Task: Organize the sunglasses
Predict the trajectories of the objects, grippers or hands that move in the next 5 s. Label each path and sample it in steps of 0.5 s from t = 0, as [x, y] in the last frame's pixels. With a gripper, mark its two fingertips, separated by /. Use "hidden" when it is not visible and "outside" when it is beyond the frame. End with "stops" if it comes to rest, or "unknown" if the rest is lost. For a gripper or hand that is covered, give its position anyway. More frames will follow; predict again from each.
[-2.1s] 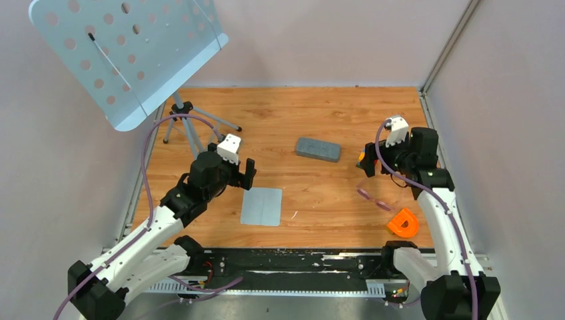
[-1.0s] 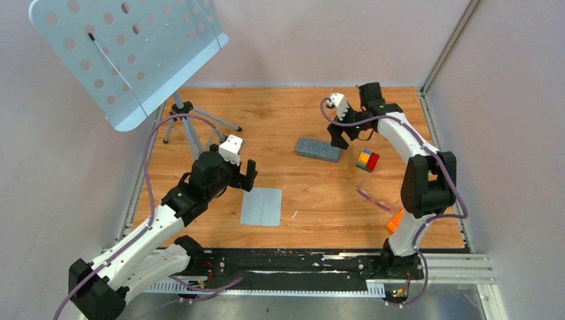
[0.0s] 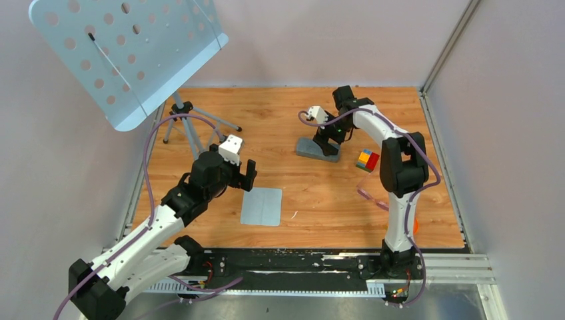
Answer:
grey glasses case with green lining: [318, 149] [318, 149] [318, 149] [317, 152] [316, 158] [312, 160] [307, 161] [309, 160] [311, 160] [311, 164] [310, 167]
robot's left gripper: [232, 161]/[256, 171] [232, 161]/[256, 171] [232, 161]/[256, 171] [233, 162]/[257, 172] [251, 160]/[273, 167] [275, 165]/[289, 167] [293, 165]/[304, 165] [302, 161]/[309, 162] [307, 161]/[308, 161] [304, 163]/[311, 167] [308, 164]/[313, 170]
robot's right gripper: [324, 155]/[330, 138] [324, 157]/[329, 141] [324, 157]/[328, 144] [324, 158]/[329, 146] [322, 167]/[329, 159] [316, 162]/[321, 158] [314, 164]/[317, 163] [315, 167]/[317, 165] [315, 168]/[317, 167] [315, 174]/[315, 171] [314, 180]/[312, 177]

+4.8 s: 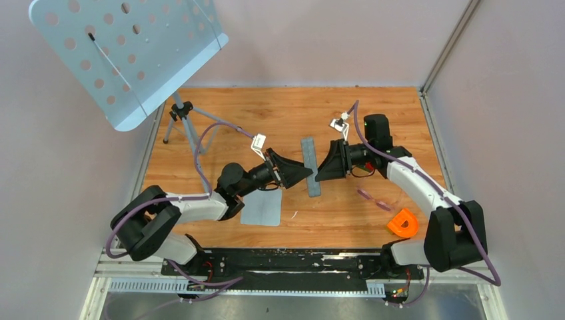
robot's left gripper: [306, 165]/[312, 170] [309, 165]/[311, 169] [309, 165]/[311, 168] [309, 165]/[310, 168] [308, 163]/[310, 165] [308, 162]/[309, 164] [307, 163]/[308, 165] [301, 167]/[303, 170] [301, 167]/[302, 170] [300, 170]/[301, 174] [298, 181]/[298, 181]

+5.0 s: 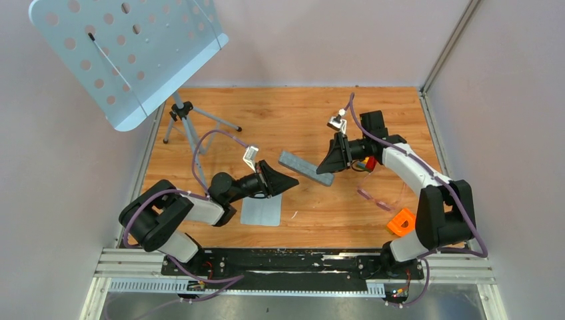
grey glasses case with green lining: [306, 169] [309, 168] [313, 162] [314, 160] [314, 159] [315, 161] [317, 166] [315, 169] stops
robot's left gripper: [298, 181]/[298, 181] [291, 165]/[297, 173] [297, 163]/[306, 165] [304, 160]/[309, 161] [309, 157]/[311, 159] [312, 155]/[313, 155] [313, 158]/[315, 160] [311, 163]/[312, 166] stops
robot's right gripper: [317, 171]/[315, 173] [318, 176]/[319, 175] [321, 166]/[322, 167] [322, 165]/[323, 165] [322, 164]/[323, 165] [323, 166]/[323, 166] [322, 170]/[322, 168] [320, 178]/[319, 175] [316, 182]/[316, 179] stops

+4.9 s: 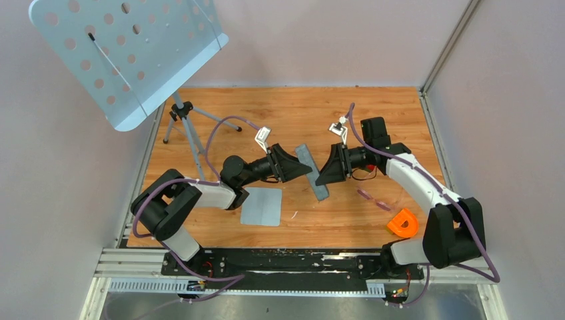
grey glasses case with green lining: [312, 172] [313, 169] [315, 165] [321, 158] [323, 159] [324, 159] [328, 155] [331, 151] [332, 146] [328, 152] [328, 158]
robot's left gripper: [311, 165]/[312, 168] [308, 163]/[311, 166] [306, 163]/[311, 165] [295, 168]/[304, 169] [302, 151]/[311, 155] [312, 161]/[322, 160] [314, 160]/[323, 157] [316, 159]/[325, 153] [316, 160]/[325, 151] [299, 186]/[312, 176] [269, 166]/[290, 166]
robot's right gripper: [315, 182]/[315, 180] [317, 178]/[316, 175] [321, 170]/[321, 166] [328, 162]/[328, 162] [328, 165]/[332, 164] [328, 164]/[332, 162] [330, 160]/[334, 160] [335, 153]/[338, 156] [337, 149]/[339, 153] [336, 154]/[338, 153] [336, 154]/[340, 150]

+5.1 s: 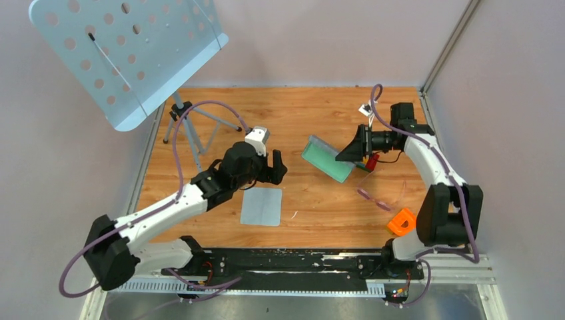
grey glasses case with green lining: [328, 159] [323, 175] [319, 183] [316, 191] [317, 192] [318, 194] [318, 193] [312, 187] [306, 181] [315, 159] [318, 162]
robot's left gripper: [266, 162]/[287, 169] [284, 158]/[295, 181] [307, 151]/[311, 177] [311, 158]/[312, 181] [310, 170]/[311, 186] [313, 182]/[313, 187] [313, 183]/[313, 188] [306, 187]/[306, 192] [303, 168]/[303, 172] [313, 145]/[314, 149] [315, 150]/[315, 153]
robot's right gripper: [336, 158]/[339, 155] [331, 168]/[331, 170] [326, 171]/[325, 174] [325, 184]/[324, 182] [326, 187]/[325, 184] [326, 188]/[325, 185] [327, 188]/[326, 185] [333, 164]/[332, 160] [363, 158]/[374, 149] [363, 176]/[381, 160] [363, 172]/[380, 158]

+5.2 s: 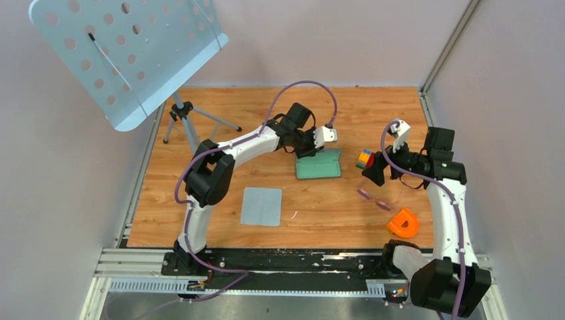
robot's left gripper: [314, 152]/[315, 155] [315, 149]/[316, 156] [315, 145]/[317, 154] [305, 144]/[312, 155] [251, 166]/[264, 172] [252, 196]/[261, 200] [246, 189]/[257, 194] [240, 184]/[247, 185] [242, 186]/[248, 187] stops
robot's right gripper: [363, 172]/[380, 158] [362, 172]/[379, 158] [362, 172]/[379, 159] [363, 183]/[380, 169] [363, 186]/[374, 176] [344, 187]/[350, 176] [335, 185]/[339, 177] [300, 180]/[301, 176] [286, 180]/[287, 177] stops

